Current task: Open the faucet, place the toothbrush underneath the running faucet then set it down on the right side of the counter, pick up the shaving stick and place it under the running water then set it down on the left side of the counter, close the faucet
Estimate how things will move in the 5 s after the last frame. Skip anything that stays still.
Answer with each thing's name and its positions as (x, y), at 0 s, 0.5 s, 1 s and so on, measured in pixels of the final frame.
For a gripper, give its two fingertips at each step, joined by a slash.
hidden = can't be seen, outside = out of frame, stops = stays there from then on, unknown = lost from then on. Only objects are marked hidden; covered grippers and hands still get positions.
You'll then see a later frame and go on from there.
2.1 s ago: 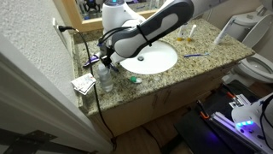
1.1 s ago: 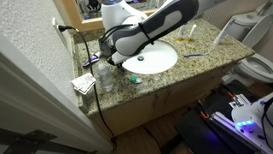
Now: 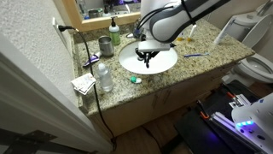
blue razor: (147, 62) (150, 49) (148, 50) (145, 48) (142, 47) (141, 47) (136, 51) (130, 57) (124, 61) (120, 64) (118, 68)
gripper: (147, 62)/(145, 62) (150, 50)/(148, 49) (149, 51)/(147, 51) (143, 48)/(141, 48) (142, 48)/(140, 48) (142, 48)/(140, 48) (136, 53)/(134, 53) (131, 57)/(129, 57) (122, 62)/(120, 63) (119, 64)/(117, 65) (118, 69)/(115, 69)

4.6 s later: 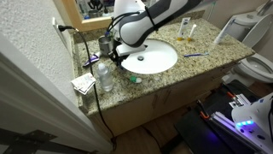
gripper: (119, 65)/(117, 65) (118, 69)/(115, 70) (122, 64)/(111, 67) (137, 47)/(122, 49) (147, 48)/(131, 51) (162, 27)/(146, 25) (162, 20)/(147, 18) (160, 9)/(146, 3) (154, 16)/(142, 13) (152, 17)/(140, 14) (147, 19)/(136, 19)

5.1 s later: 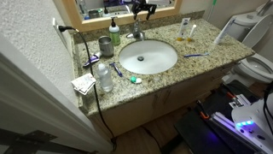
gripper: (146, 19)/(135, 19) (142, 20)/(135, 20) (141, 21)/(137, 22) (150, 26)/(148, 26) (150, 24)/(146, 25) (148, 19)/(138, 19) (148, 21)/(136, 21) (145, 26)/(140, 26) (145, 25)/(138, 25) (142, 25)/(139, 25) (143, 29)/(140, 29)

